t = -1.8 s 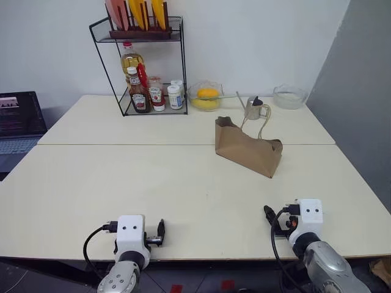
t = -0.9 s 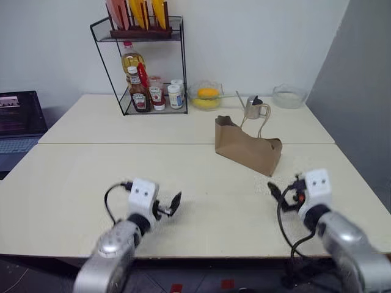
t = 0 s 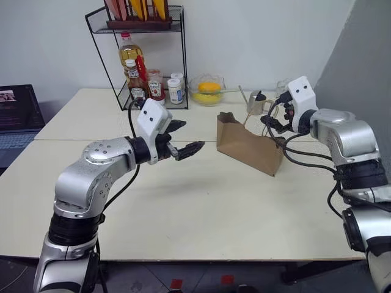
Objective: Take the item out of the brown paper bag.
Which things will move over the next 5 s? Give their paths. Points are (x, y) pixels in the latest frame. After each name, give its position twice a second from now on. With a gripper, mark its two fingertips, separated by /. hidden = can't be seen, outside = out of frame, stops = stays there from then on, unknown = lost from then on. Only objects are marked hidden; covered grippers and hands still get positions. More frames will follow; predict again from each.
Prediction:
brown paper bag: (248, 147) (242, 142) (236, 136) (208, 136) (197, 143) (192, 139) (190, 147) (193, 158) (196, 162) stops
left gripper: (205, 143)/(186, 123) (193, 140)/(173, 121) (182, 138)/(160, 119) (160, 133)/(136, 116) (146, 137)/(121, 118) (146, 138)/(121, 118) (147, 137)/(121, 117) (149, 135)/(124, 115) (153, 134)/(129, 114) stops
right gripper: (261, 118)/(283, 103) (252, 105)/(267, 95) (243, 92)/(251, 87) (217, 79)/(220, 78) (198, 95)/(201, 93) (192, 87)/(195, 85) (189, 95)/(192, 94) (195, 112)/(198, 109) (203, 121)/(204, 103) (203, 117)/(203, 98) (199, 106)/(200, 103)

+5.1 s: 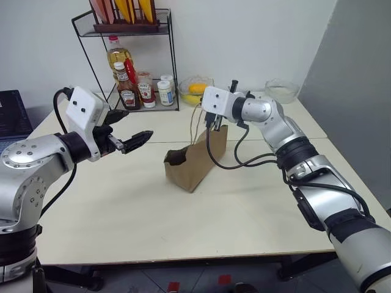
brown paper bag: (196, 160) (212, 150) (224, 148) (223, 147) (223, 147) (223, 147) (223, 147) (234, 148) (234, 149) (239, 166) (244, 168)
left gripper: (153, 132)/(129, 112) (160, 130)/(138, 110) (164, 128)/(142, 109) (162, 132)/(140, 112) (157, 134)/(135, 115) (157, 133)/(135, 114) (155, 135)/(131, 117) (160, 119)/(137, 105) (208, 138)/(195, 121) (210, 187)/(208, 164) (235, 211)/(241, 183)
right gripper: (200, 103)/(202, 100) (213, 102)/(215, 99) (223, 119)/(225, 116) (227, 113)/(238, 96) (221, 109)/(234, 89) (223, 111)/(233, 83) (226, 115)/(237, 89) (243, 145)/(253, 117) (251, 176)/(264, 153) (274, 227)/(284, 202) (272, 230)/(283, 206)

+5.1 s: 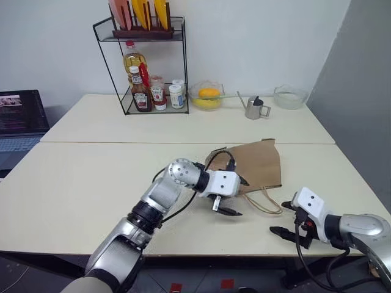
left gripper: (242, 214)/(249, 186) (250, 204)/(254, 184) (255, 191)/(256, 182) (259, 181)/(257, 178) (255, 169)/(254, 166) (250, 140)/(249, 137) (246, 134)/(244, 132) (244, 134)/(243, 131) (243, 132)/(242, 129) (244, 129)/(243, 127) (244, 129)/(242, 126)
right gripper: (270, 228)/(282, 204) (267, 229)/(279, 203) (262, 226)/(275, 201) (259, 224)/(269, 201) (262, 212)/(264, 206) (254, 214)/(255, 211) (248, 214)/(249, 211) (250, 215)/(251, 212) (251, 217)/(252, 214) stops

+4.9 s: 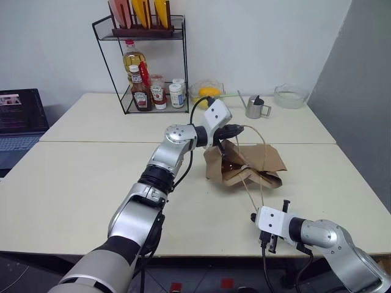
brown paper bag: (244, 165) (244, 165) (244, 167) (244, 167) (244, 167) (244, 167) (242, 168) (240, 168) (241, 169) (241, 169) (242, 174)
orange soda bottle with blue cap: (242, 168) (242, 169) (242, 170) (242, 170) (242, 170) (242, 171) (241, 172) (240, 173) (241, 174) (241, 174) (243, 178)
left gripper: (244, 129)/(243, 126) (243, 128)/(242, 126) (242, 129)/(241, 126) (241, 127)/(240, 125) (241, 127)/(240, 124) (242, 125)/(241, 123) (246, 120)/(244, 118) (250, 115)/(248, 113) stops
right gripper: (251, 219)/(252, 215) (251, 220)/(252, 216) (252, 223)/(253, 220) (252, 224)/(253, 221) (252, 224)/(253, 221) (251, 226)/(253, 222) (247, 231)/(249, 223) (243, 237)/(245, 224) (233, 209)/(242, 190) (228, 180)/(241, 162) (230, 188)/(237, 164)

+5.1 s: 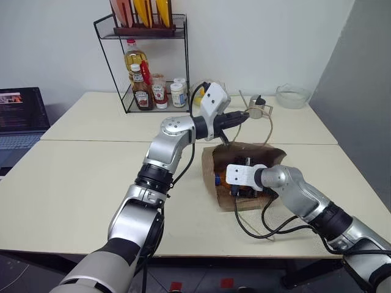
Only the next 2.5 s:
brown paper bag: (243, 175) (242, 172) (238, 173) (233, 174) (231, 174) (229, 173)
orange soda bottle with blue cap: (244, 179) (244, 174) (271, 142) (304, 105) (316, 132) (309, 163)
left gripper: (249, 115)/(247, 112) (249, 114)/(247, 111) (245, 114)/(243, 111) (241, 114)/(239, 112) (238, 114)/(237, 111) (238, 114)/(236, 111)
right gripper: (231, 191)/(236, 165) (232, 184)/(236, 166) (262, 145)/(271, 132) (296, 101)/(311, 93) (305, 128)/(325, 121) (294, 160)/(316, 155)

